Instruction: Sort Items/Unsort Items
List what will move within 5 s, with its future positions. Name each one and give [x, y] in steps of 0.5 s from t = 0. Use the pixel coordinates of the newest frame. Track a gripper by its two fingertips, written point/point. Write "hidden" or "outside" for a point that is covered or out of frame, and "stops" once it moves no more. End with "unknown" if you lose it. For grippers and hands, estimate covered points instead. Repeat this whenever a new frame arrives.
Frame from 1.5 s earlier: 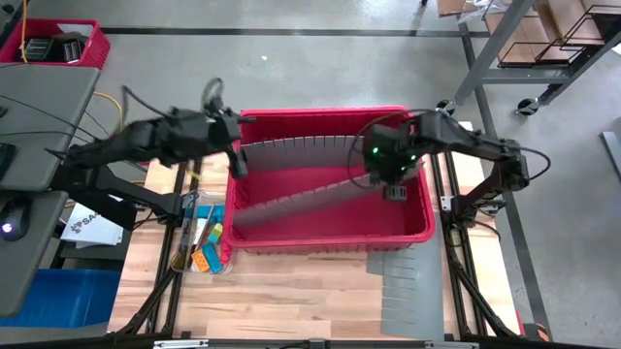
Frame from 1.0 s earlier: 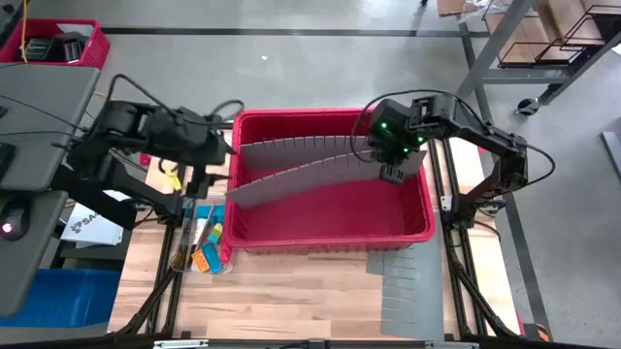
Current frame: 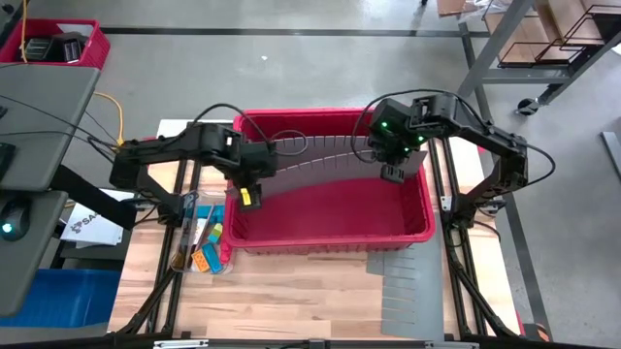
gray slotted divider: [325, 174] [328, 178] [331, 181] [332, 184] [332, 188] [331, 192] stops
robot's left gripper: [256, 178]/[258, 191] [259, 168]/[259, 168] [255, 187]/[255, 187] [259, 183]/[259, 183] [254, 193]/[254, 193] [249, 198]/[249, 198] [248, 195]/[248, 195] [250, 193]/[250, 193] [248, 195]/[248, 195] stops
robot's right gripper: [378, 160]/[378, 160] [379, 156]/[379, 156] [386, 170]/[386, 170] [395, 183]/[395, 183] [389, 177]/[389, 177] [387, 180]/[387, 180] stops

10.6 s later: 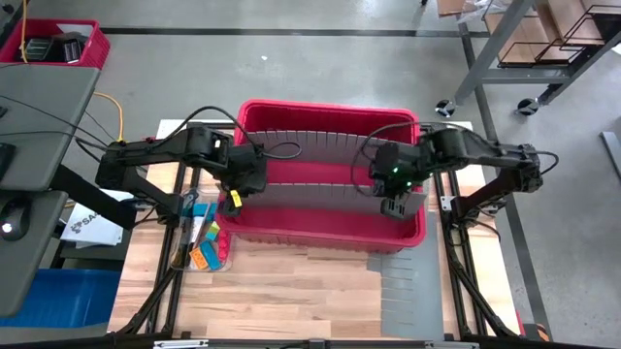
gray slotted divider: [324, 197] [324, 198] [324, 206] [323, 208] [320, 217] stops
robot's left gripper: [251, 191]/[251, 191] [255, 190]/[255, 190] [259, 201]/[259, 201] [261, 207]/[261, 207] [264, 207]/[263, 212] [261, 178]/[258, 193] [257, 114]/[261, 130] [270, 133]/[273, 146] [298, 165]/[297, 183] [296, 223]/[295, 234] [281, 295]/[281, 295]
robot's right gripper: [375, 196]/[375, 196] [374, 202]/[374, 202] [373, 208]/[373, 208] [368, 214]/[368, 214] [362, 216]/[363, 212] [364, 192]/[365, 181] [371, 146]/[376, 136] [381, 162]/[387, 155] [384, 210]/[385, 200] [388, 247]/[388, 237] [416, 332]/[416, 332]

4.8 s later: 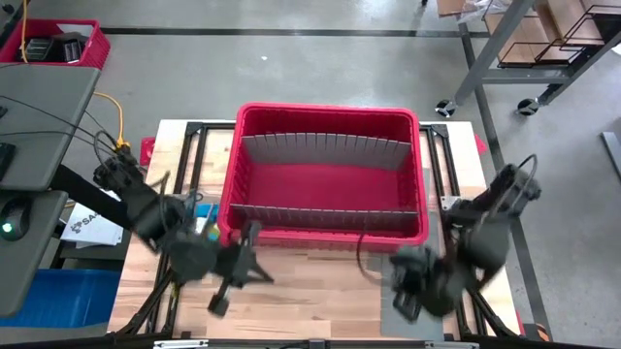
pink plastic bin: [325, 176] [325, 176] [326, 173] [329, 166] [332, 162] [332, 162] [331, 163] [328, 168] [330, 170] stops
gray slotted divider: [323, 219] [323, 219] [324, 215] [328, 206] [331, 201] [331, 203] [330, 204] [325, 210] stops
gray slotted divider: [325, 150] [325, 150] [327, 147] [330, 140] [330, 136] [330, 136] [330, 137] [332, 143] [334, 144] stops
gray slotted divider: [410, 269] [410, 269] [410, 267] [406, 260] [401, 253] [401, 253] [399, 257] [392, 272] [392, 276] [391, 280] [391, 285]
robot's left gripper: [276, 276]/[276, 277] [324, 319]/[324, 319] [333, 273]/[333, 273] [317, 251]/[317, 251] [328, 251]/[328, 251] [336, 294]/[336, 294] [326, 308]/[326, 308] [314, 326]/[314, 326] [315, 326]/[315, 326] [353, 315]/[353, 315] [365, 305]/[365, 305]
robot's right gripper: [394, 289]/[395, 287] [416, 337]/[416, 337] [379, 266]/[379, 266] [368, 237]/[368, 237] [363, 246]/[363, 246] [412, 307]/[412, 307] [404, 276]/[404, 276] [386, 309]/[386, 309] [385, 347]/[385, 347] outside [404, 278]/[404, 278]

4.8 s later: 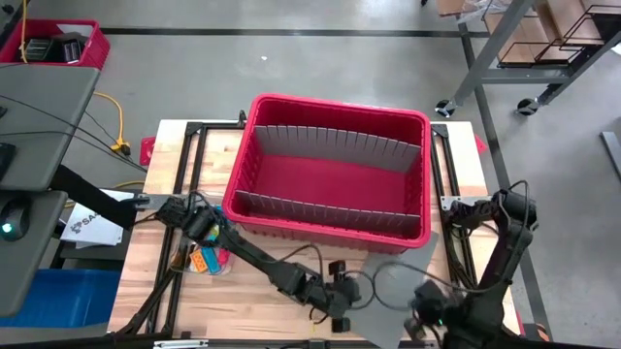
gray slotted divider: [328, 214] [329, 212] [331, 209] [334, 207] stops
gray slotted divider: [391, 282] [390, 289] [389, 296] [390, 298] stops
robot's left gripper: [361, 300]/[361, 300] [366, 308]/[366, 308] [359, 320]/[359, 320] [357, 332]/[357, 332] [363, 326]/[363, 326] [346, 315]/[346, 315] [339, 319]/[339, 319] [334, 332]/[334, 332] [336, 336]/[336, 336] stops
robot's right gripper: [419, 315]/[419, 315] [396, 271]/[396, 271] [382, 237]/[382, 237] [373, 240]/[373, 240] [408, 333]/[408, 333] outside outside outside outside outside outside

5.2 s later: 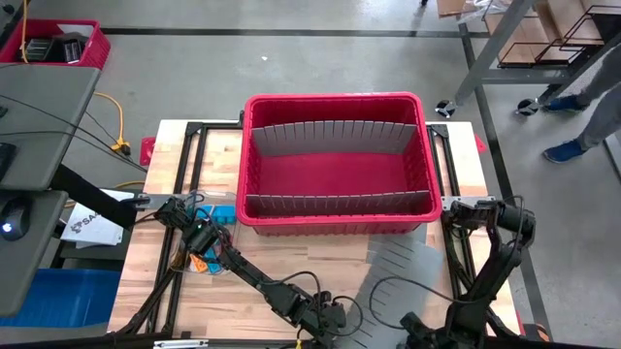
gray slotted divider: [394, 299] [385, 314] [377, 328] [360, 295] [352, 217] [337, 169] [346, 142] [351, 144] [357, 145] stops
robot's left gripper: [337, 339]/[337, 339] [337, 338]/[337, 338] [317, 324]/[317, 324] [267, 248]/[266, 255] [233, 191]/[236, 207] [224, 173]/[227, 189] [251, 125]/[259, 138] [274, 75]/[278, 83] [294, 87]/[294, 90] [307, 101]/[303, 102] [316, 111]/[313, 113]
robot's right gripper: outside [378, 345]/[379, 345] outside outside [379, 234]/[379, 234] [377, 175]/[377, 175] [394, 147]/[394, 147] [398, 156]/[398, 156] [404, 148]/[404, 148] stops

